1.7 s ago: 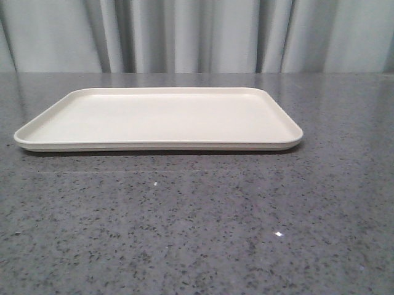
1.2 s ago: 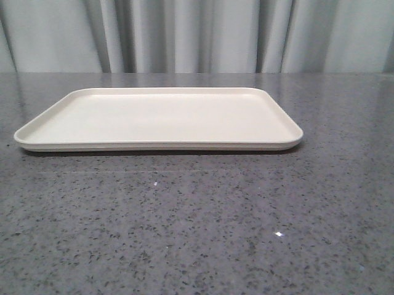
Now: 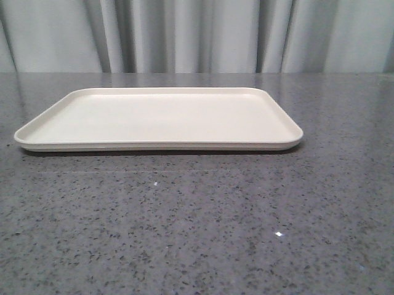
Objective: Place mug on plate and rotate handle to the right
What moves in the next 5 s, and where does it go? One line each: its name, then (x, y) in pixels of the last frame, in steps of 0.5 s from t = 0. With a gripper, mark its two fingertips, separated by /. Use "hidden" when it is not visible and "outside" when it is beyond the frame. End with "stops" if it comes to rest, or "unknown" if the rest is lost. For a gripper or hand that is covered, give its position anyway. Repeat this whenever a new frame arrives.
white smiley mug with black handle: hidden hidden hidden (156, 71) (155, 76) (155, 81) (154, 85) (152, 86) (150, 89) stops
left gripper: outside outside outside (122, 53)/(133, 55) (123, 59)/(134, 60) (124, 65)/(135, 66) (123, 68)/(134, 69) (122, 69)/(133, 70) (121, 50)/(136, 50) (120, 33)/(139, 31) outside

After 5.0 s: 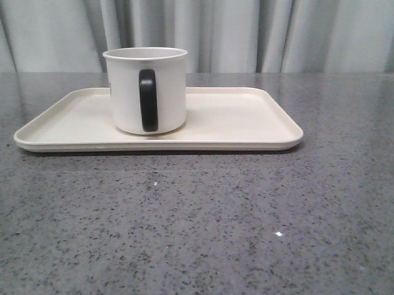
white smiley mug with black handle: (147, 90) (147, 90) (147, 90) (147, 90) (147, 90) (147, 90) (147, 90) (147, 90) (148, 90) (151, 85) (164, 41)
right gripper: outside outside outside outside outside (166, 2)/(196, 15) (163, 30)/(194, 41) (159, 59)/(191, 68) (163, 63)/(188, 72) (172, 62)/(184, 67) outside

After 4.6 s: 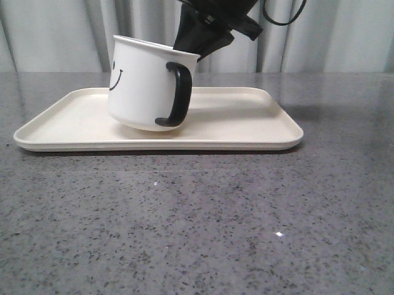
white smiley mug with black handle: (152, 84) (167, 30) (179, 13) (183, 33) (173, 56) (168, 74) (169, 83) (167, 86) stops
right gripper: (174, 61)/(183, 66) outside outside (173, 12)/(174, 6) (161, 26)/(162, 20) (154, 44)/(155, 39) (154, 53)/(156, 47) (153, 55)/(154, 49) (153, 55)/(154, 49) (152, 58)/(153, 51) (149, 58)/(147, 52)

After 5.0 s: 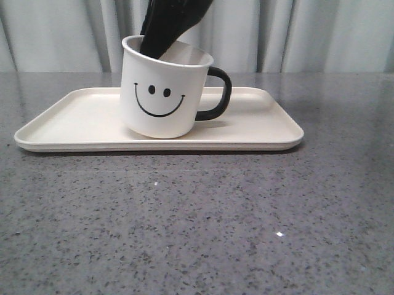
white smiley mug with black handle: (168, 88) (167, 88) (164, 89) (158, 91) (153, 93) stops

